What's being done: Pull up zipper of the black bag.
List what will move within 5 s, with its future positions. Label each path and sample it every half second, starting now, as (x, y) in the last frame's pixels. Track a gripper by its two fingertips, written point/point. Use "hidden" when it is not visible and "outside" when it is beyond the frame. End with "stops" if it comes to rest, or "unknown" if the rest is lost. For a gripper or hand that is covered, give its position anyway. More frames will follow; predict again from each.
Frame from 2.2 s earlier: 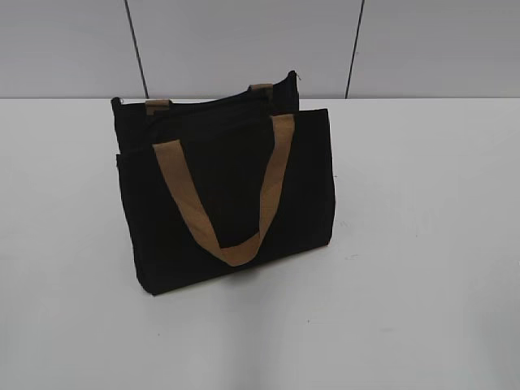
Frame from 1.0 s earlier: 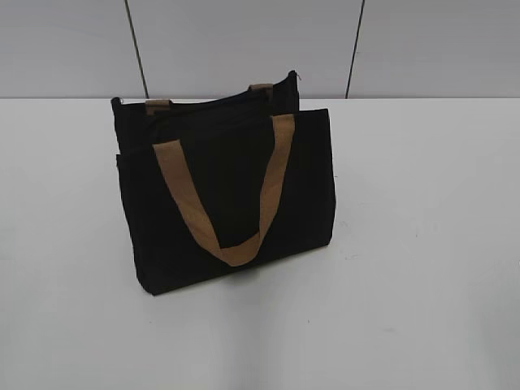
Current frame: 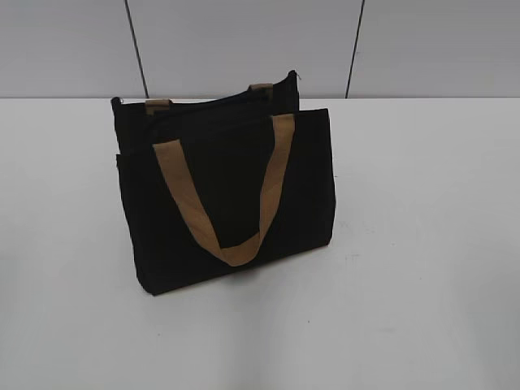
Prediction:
robot's left gripper: outside outside (25, 171)/(45, 199) (91, 195)/(104, 221) (130, 202)/(141, 226) (144, 211)/(153, 231) (126, 179)/(129, 183) (81, 128)/(84, 133) (62, 97)/(63, 99) (61, 98)/(62, 100) (55, 99)/(56, 100)
robot's right gripper: outside outside outside outside outside outside outside outside outside (256, 15)/outside (134, 52)/(169, 28)

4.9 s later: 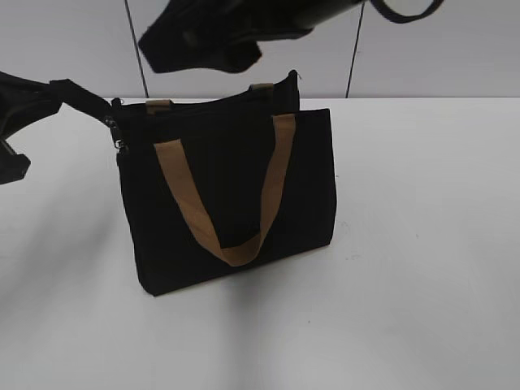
robot's left gripper: (55, 99)/(56, 100) (46, 86)/(47, 87) (43, 75)/(44, 76) (41, 42)/(43, 43) (41, 42)/(43, 43) (45, 40)/(47, 41) (46, 40)/(47, 40) (46, 40)/(47, 40) (44, 40)/(46, 41) (31, 55)/(32, 56) (21, 127)/(22, 128)
robot's right gripper: (146, 52)/(180, 29) (125, 56)/(162, 38) (128, 96)/(161, 77) (130, 92)/(163, 73) (144, 109)/(162, 82) (136, 106)/(146, 80) (144, 127)/(151, 104) (146, 121)/(149, 111) (148, 117)/(148, 117) (152, 127)/(152, 127) (176, 108)/(176, 108)

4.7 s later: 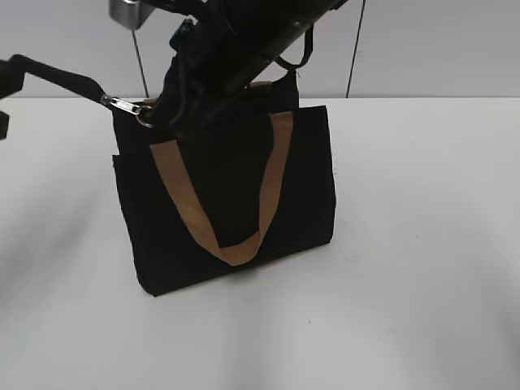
robot's left gripper: (15, 85)/(16, 85) (21, 137)/(23, 138) (4, 162)/(5, 162) (3, 162)/(4, 162) (3, 162)/(4, 162) (14, 160)/(24, 167) (16, 151)/(55, 181) (22, 157)/(51, 190) outside outside outside
robot's right gripper: (164, 118)/(164, 118) (188, 103)/(188, 103) (224, 93)/(224, 93) (273, 90)/(273, 90) (309, 87)/(309, 87) (309, 85)/(316, 72) (329, 71)/(341, 47) (440, 49)/(464, 23) outside outside outside

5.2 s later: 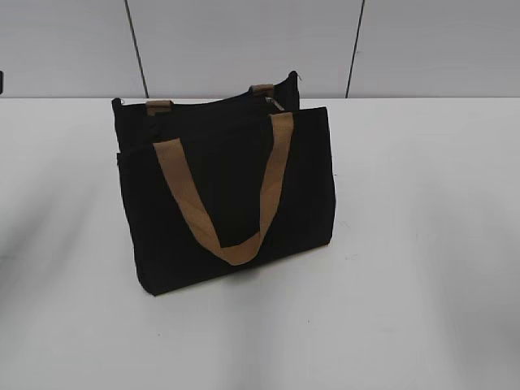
robot's left gripper: outside outside/(0, 82) outside/(14, 84) (23, 173)/(36, 207) outside outside stops

